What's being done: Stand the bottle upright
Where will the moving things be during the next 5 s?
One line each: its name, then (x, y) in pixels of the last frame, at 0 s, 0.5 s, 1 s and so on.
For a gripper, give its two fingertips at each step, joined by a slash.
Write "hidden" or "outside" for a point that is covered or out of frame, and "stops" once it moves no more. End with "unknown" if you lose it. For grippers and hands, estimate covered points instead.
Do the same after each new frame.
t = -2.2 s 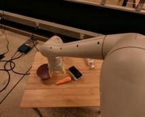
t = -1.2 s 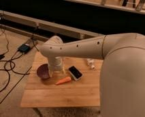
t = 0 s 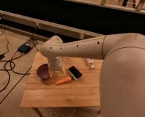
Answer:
robot's right gripper: (51, 77)/(65, 76) (51, 77)/(65, 76) (51, 77)/(65, 76) (51, 77)/(65, 76) (51, 77)/(65, 76) (51, 77)/(65, 76) (51, 77)/(65, 76) (57, 73)/(70, 72) (68, 67)/(80, 66) (74, 63)/(84, 62) (79, 60)/(89, 59)

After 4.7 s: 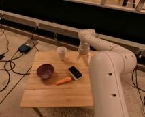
robot's right gripper: (76, 62)/(86, 60) (80, 60)/(90, 59) (82, 60)/(92, 59) (83, 61)/(93, 60) (84, 61)/(94, 60) (84, 62)/(94, 60) (84, 61)/(94, 60) (84, 61)/(94, 60) (84, 61)/(94, 60) (84, 62)/(94, 60) (85, 63)/(94, 60)

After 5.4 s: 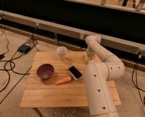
white plastic bottle: (90, 60) (90, 58) (90, 56) (90, 55) (90, 55) (90, 55) (86, 53) (84, 49) (84, 48) (82, 48) (80, 48)
robot's right gripper: (87, 62)/(91, 61) (89, 62)/(90, 62) (89, 62)/(90, 61) (89, 62)/(90, 62) (89, 62)/(90, 62) (89, 62)/(90, 62) (87, 59)/(87, 59) (84, 51)/(84, 51) (84, 52)/(84, 52) (83, 52)/(84, 52) (80, 52)/(81, 52)

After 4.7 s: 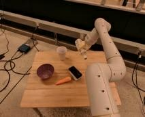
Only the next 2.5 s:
white plastic bottle: (81, 48) (80, 48) (79, 48) (78, 46) stops
robot's right gripper: (81, 52)/(82, 52) (80, 52)/(80, 52) (80, 52)/(80, 52) (77, 50)/(78, 50) (80, 51)/(80, 51) (78, 50)/(78, 51)

